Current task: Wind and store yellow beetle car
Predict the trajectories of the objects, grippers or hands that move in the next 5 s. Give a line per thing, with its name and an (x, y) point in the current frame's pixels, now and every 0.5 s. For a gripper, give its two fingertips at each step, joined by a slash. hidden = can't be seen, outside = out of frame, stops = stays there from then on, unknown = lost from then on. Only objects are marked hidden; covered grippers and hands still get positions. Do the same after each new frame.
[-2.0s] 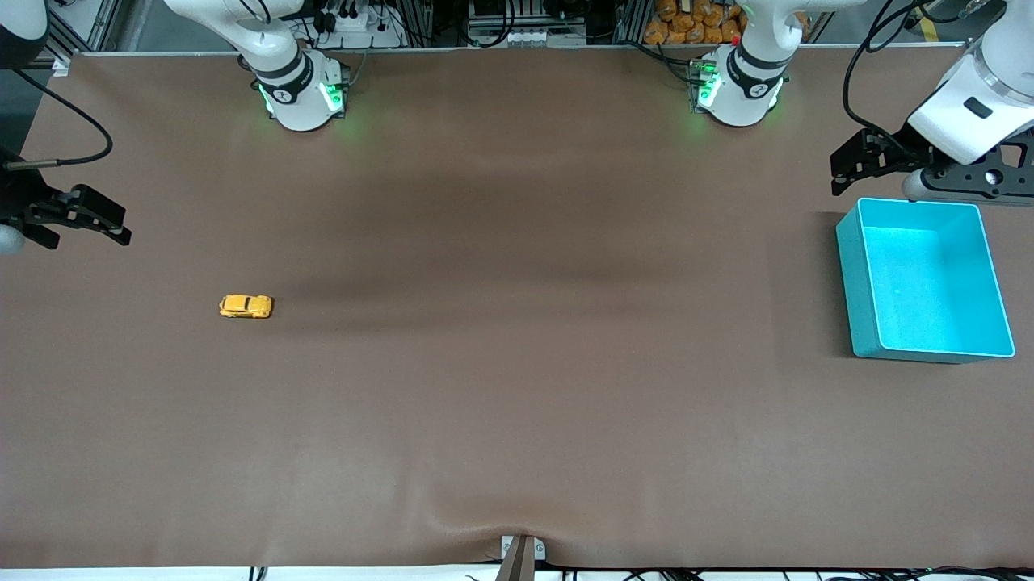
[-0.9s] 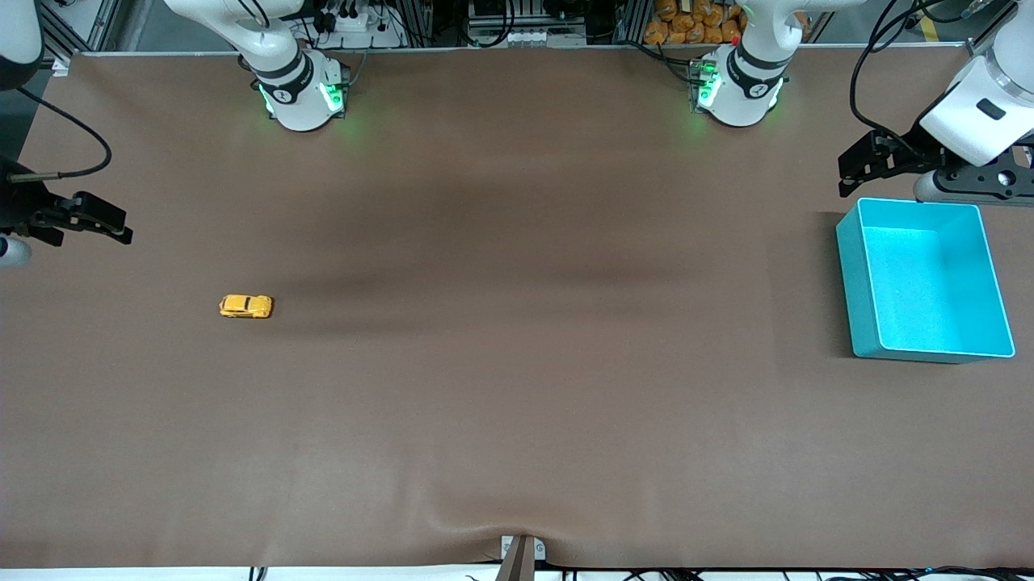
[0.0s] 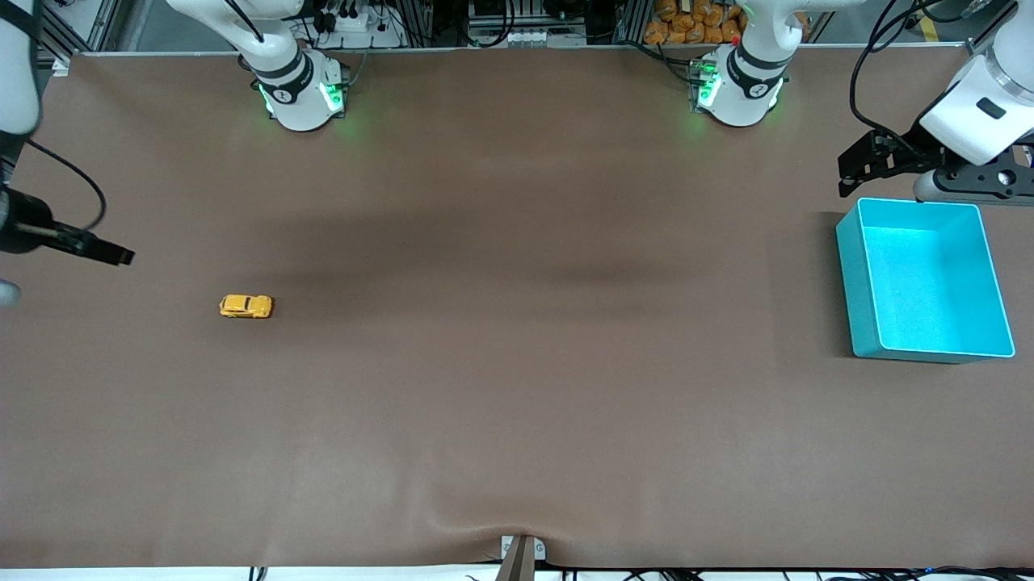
robot's right gripper: (78, 238)/(129, 257) (124, 259)/(161, 292) (169, 268)/(184, 311) (197, 268)/(196, 313) (219, 272)/(212, 315) (236, 279)/(227, 320) (242, 281)/(233, 321) (243, 284)/(235, 320) (245, 287)/(238, 317) stops

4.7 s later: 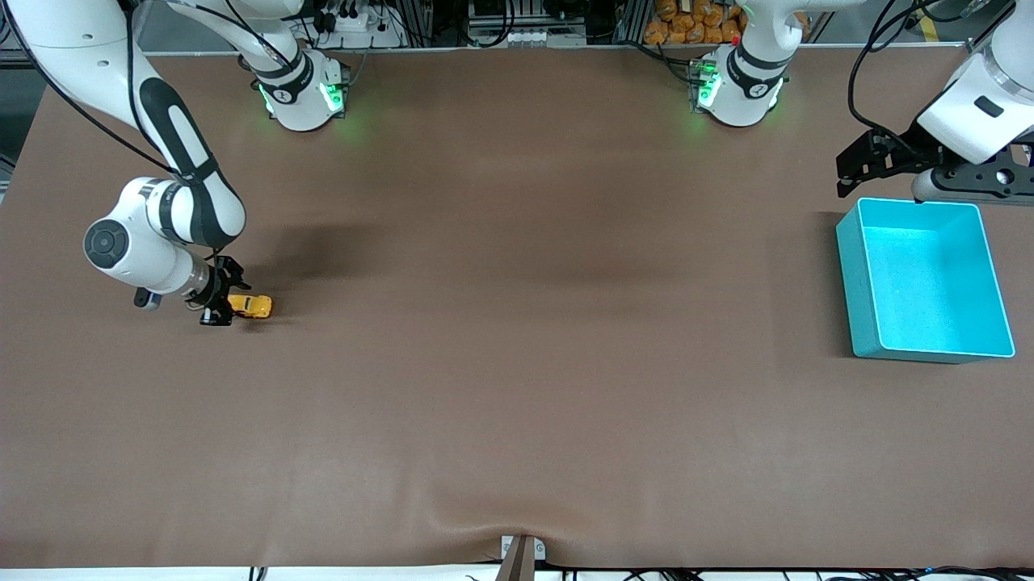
yellow beetle toy car: (246, 305) (246, 304) (246, 303) (234, 303) (221, 303) (203, 305) (188, 305) (173, 305) (162, 305) (176, 305) (245, 303)
robot's right gripper: (246, 288)/(240, 315) (246, 293)/(241, 311) (245, 293)/(241, 311) (229, 294)/(226, 312) (217, 295)/(214, 313) (200, 296)/(196, 313) (187, 296)/(183, 314) (167, 297)/(164, 315) (158, 298)/(155, 316) (157, 298)/(154, 316) (144, 289)/(138, 326)

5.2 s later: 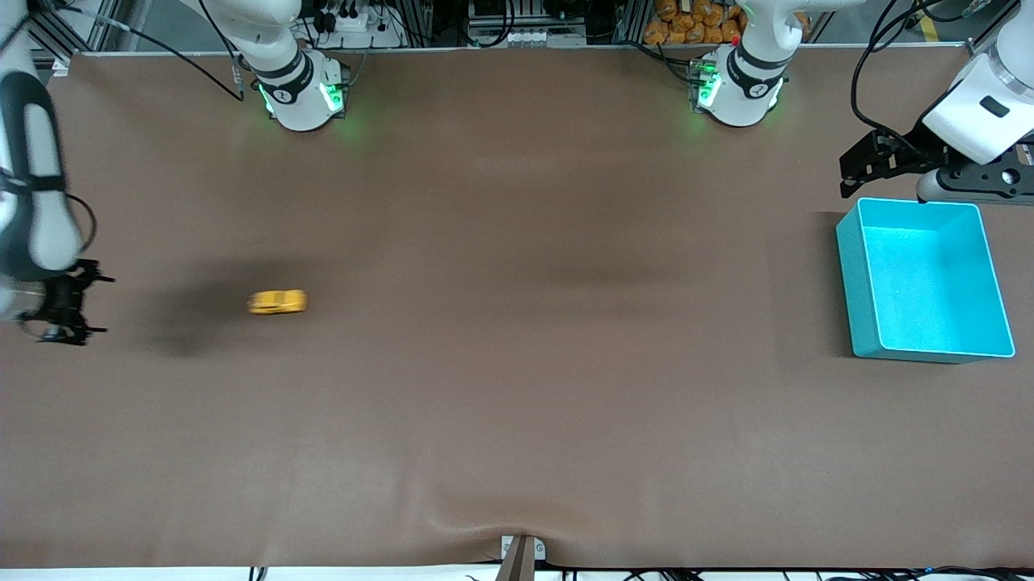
yellow beetle toy car: (278, 302) (514, 281) (740, 247) (776, 239) (811, 231) stops
robot's left gripper: (846, 192)/(916, 197) (846, 192)/(916, 197) (847, 192)/(916, 197) (847, 192)/(916, 197) (845, 197)/(914, 201) (845, 218)/(909, 219) (834, 227)/(891, 215) (839, 227)/(885, 204) (823, 218)/(858, 188) (839, 229)/(861, 192) (825, 235)/(835, 195)
robot's right gripper: (111, 282)/(104, 328) (80, 276)/(76, 325) (52, 265)/(59, 315) (66, 276)/(92, 320) (80, 273)/(120, 303) (94, 271)/(142, 284) (91, 267)/(143, 270) (64, 225)/(120, 228) (70, 213)/(128, 213) (56, 215)/(114, 215) (51, 217)/(113, 217)

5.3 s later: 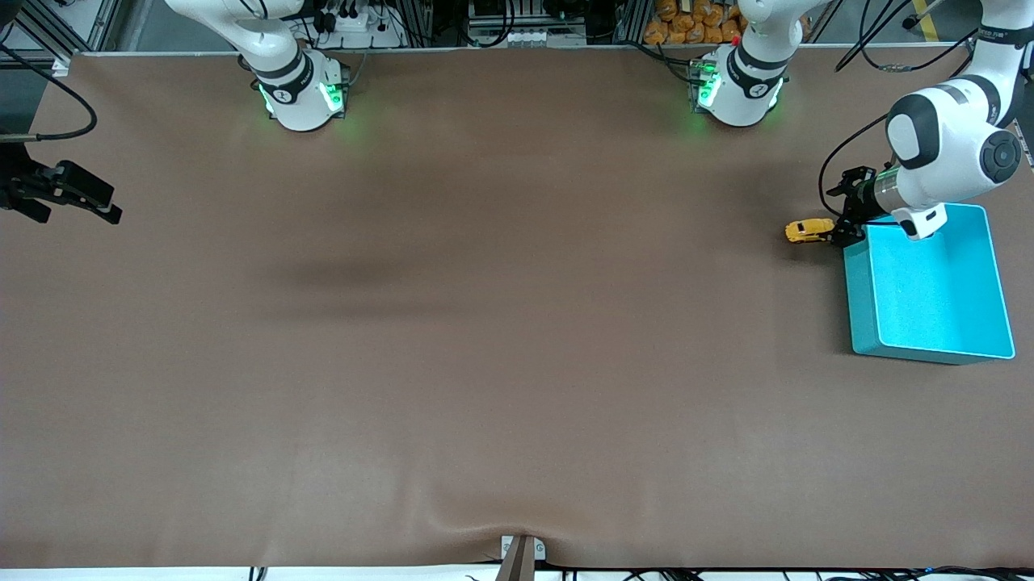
yellow beetle toy car: (811, 231) (811, 231) (811, 231) (804, 236) (790, 258) (803, 283) (855, 286) (912, 274) (936, 271) (931, 276) (924, 282)
robot's left gripper: (824, 235)/(830, 196) (822, 244)/(825, 206) (816, 248)/(818, 211) (815, 245)/(814, 226) (783, 269)/(784, 250) (806, 299)/(809, 279) (864, 301)/(869, 282) (921, 285)/(933, 271) (926, 277)/(947, 270) (922, 282)/(943, 279) (915, 286)/(937, 284)

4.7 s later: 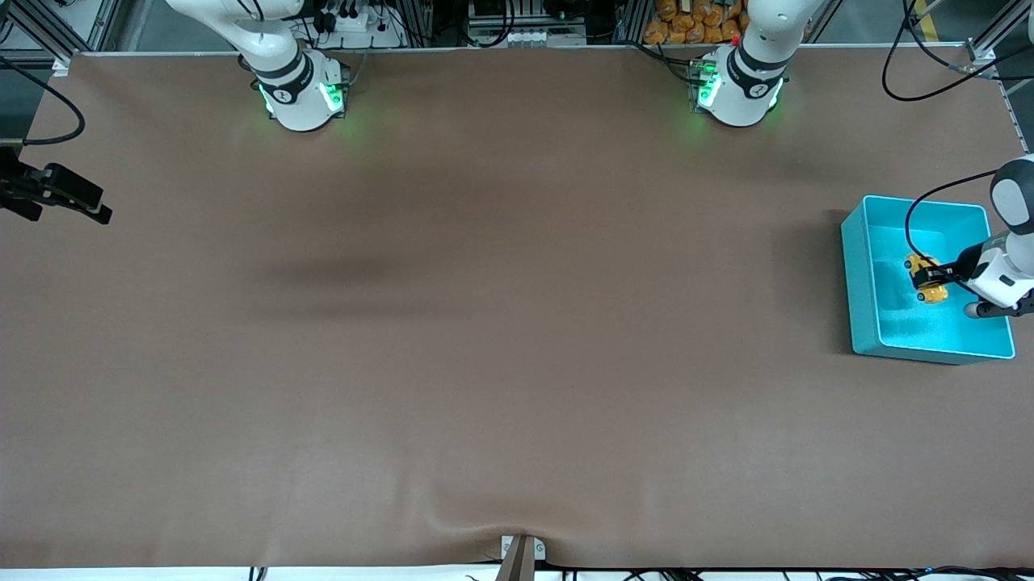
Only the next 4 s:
yellow beetle toy car: (927, 279) (922, 284) (911, 290) stops
robot's left gripper: (917, 284)/(939, 281) (913, 288)/(934, 287) (903, 293)/(929, 292) (922, 307)/(971, 306) (914, 305)/(972, 307) (898, 269)/(963, 270) (896, 210)/(970, 215) (882, 188)/(954, 191) (882, 184)/(954, 187)

